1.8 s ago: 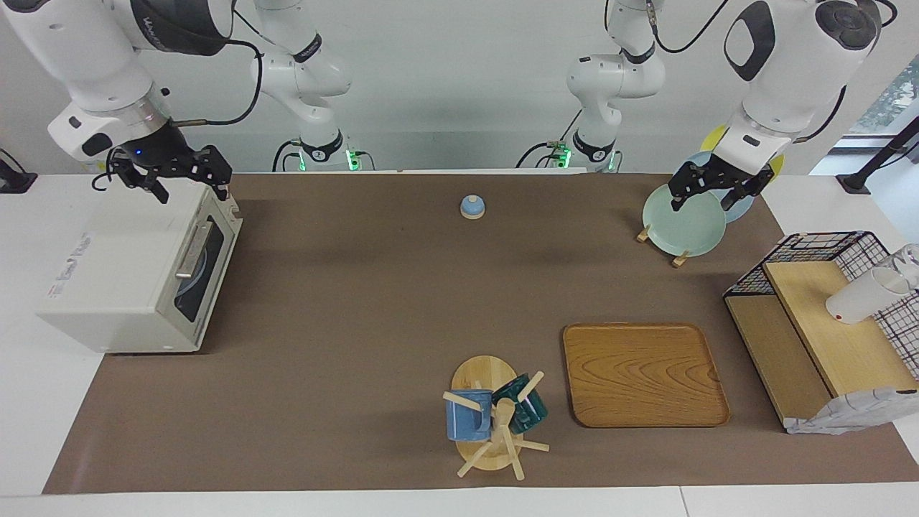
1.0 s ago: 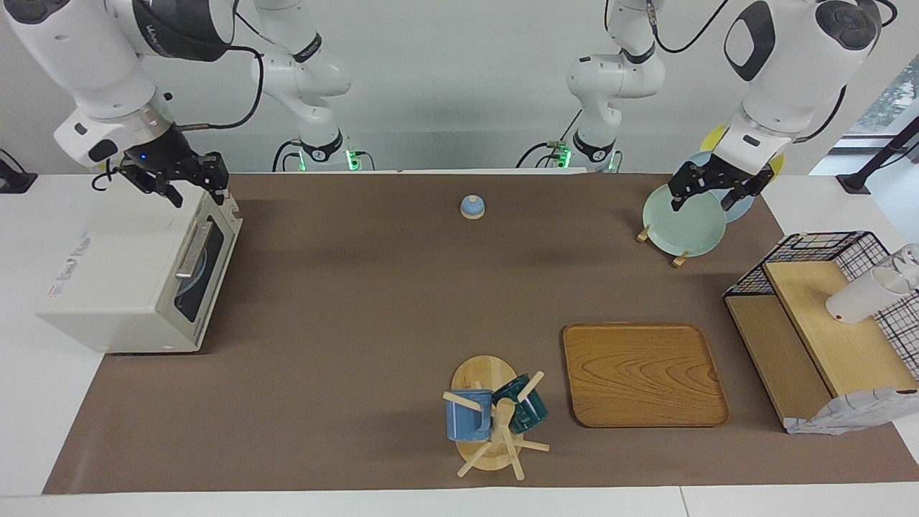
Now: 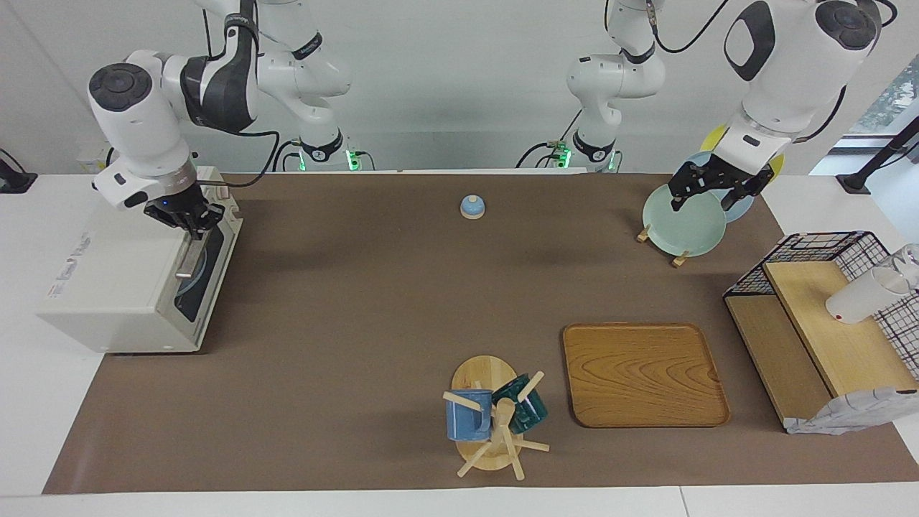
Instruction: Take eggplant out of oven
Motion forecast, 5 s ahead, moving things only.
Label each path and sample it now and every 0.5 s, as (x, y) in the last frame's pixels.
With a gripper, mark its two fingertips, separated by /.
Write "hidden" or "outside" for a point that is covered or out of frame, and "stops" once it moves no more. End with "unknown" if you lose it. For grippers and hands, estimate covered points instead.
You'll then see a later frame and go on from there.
oven door: (202, 267) (202, 267) (209, 268) (228, 275) (245, 286) stops
dark purple eggplant: hidden hidden hidden (188, 267) (196, 269) (205, 270) stops
robot's right gripper: (197, 236)/(197, 236) (201, 243)/(201, 243) (208, 246)/(209, 246) (262, 265)/(262, 265) (289, 290)/(289, 290) (299, 294)/(299, 294) (266, 270)/(288, 273) (249, 270)/(270, 273) (246, 268)/(266, 269) (240, 261)/(261, 263) (234, 261)/(255, 262)

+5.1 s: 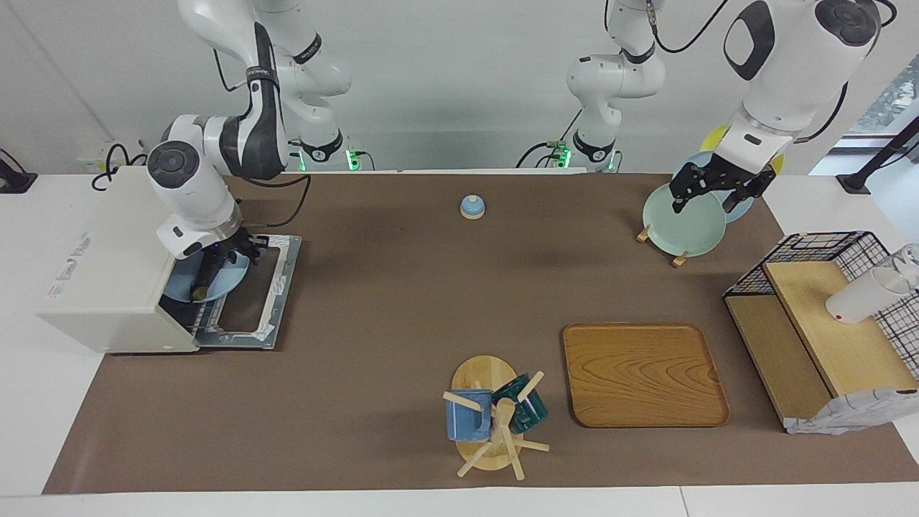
light blue plate: (204, 267) (205, 271) (247, 271) (333, 255) (428, 262) (461, 269) (468, 273) stops
dark purple eggplant: (210, 269) (213, 272) (253, 273) (335, 256) (430, 262) (460, 267) (465, 268) (472, 279) stops
robot's left gripper: (681, 209)/(728, 208) (682, 209)/(729, 208) (681, 209)/(728, 208) (679, 209)/(726, 208) (680, 210)/(727, 209) (684, 211)/(731, 210) (688, 212)/(735, 210) (689, 213)/(736, 211) (673, 215)/(720, 215) (613, 222)/(660, 228) (523, 240)/(564, 255)
robot's right gripper: (236, 263)/(256, 264) (245, 269)/(255, 269) (283, 261)/(285, 261) (374, 245)/(376, 245) (482, 263)/(483, 263) (505, 269)/(506, 269) (505, 274)/(506, 274) (500, 277)/(517, 276) (463, 272)/(478, 272) (379, 273)/(379, 273) (334, 277)/(334, 277)

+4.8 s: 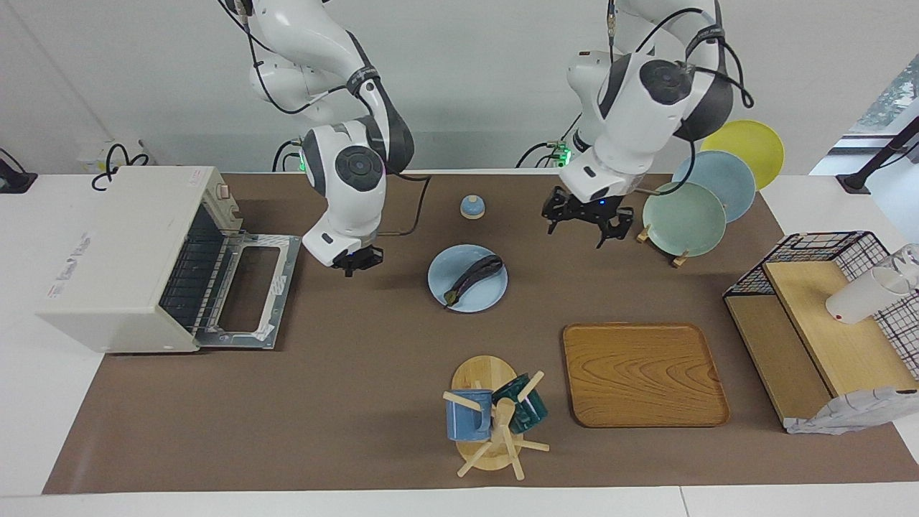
oven door: (248, 292) (248, 292) (248, 292) (248, 292) (248, 292) (248, 292) (248, 291) (237, 282) (221, 271) (211, 268) (202, 267)
dark purple eggplant: (472, 279) (472, 279) (472, 279) (472, 279) (472, 280) (476, 278) (495, 277) (568, 298) (641, 339) (660, 374) (663, 384)
robot's left gripper: (557, 233)/(601, 245) (485, 244)/(521, 263) (470, 260)/(500, 283) (468, 267)/(496, 290) (467, 267)/(493, 288) (475, 272)/(488, 281) (509, 266)/(524, 274) (588, 292)/(605, 296) (635, 331)/(651, 331) (646, 368)/(661, 366) (645, 367)/(668, 365)
robot's right gripper: (349, 274)/(349, 274) (313, 285)/(314, 285) (307, 286)/(307, 286) (293, 290)/(294, 290) (294, 290)/(295, 290) (291, 292)/(292, 292) (291, 292)/(291, 292) (268, 272)/(268, 272) (234, 255)/(234, 255) (208, 249)/(209, 249) (204, 231)/(205, 230)

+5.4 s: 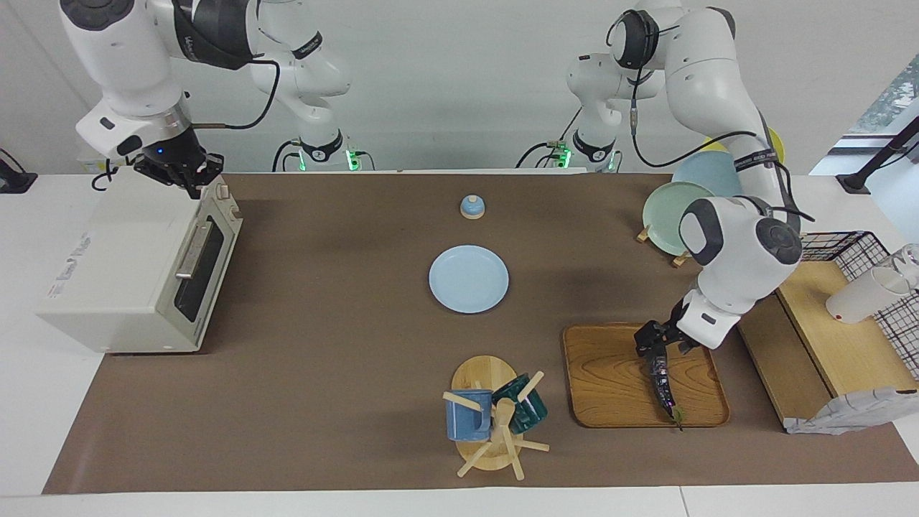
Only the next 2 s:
robot's left gripper: (646, 354)/(685, 351) (686, 290)/(729, 284) (693, 214)/(737, 211) (679, 210)/(722, 206) (672, 192)/(717, 189)
robot's right gripper: (195, 195)/(195, 195) (201, 190)/(226, 188) (191, 189)/(244, 185) stops

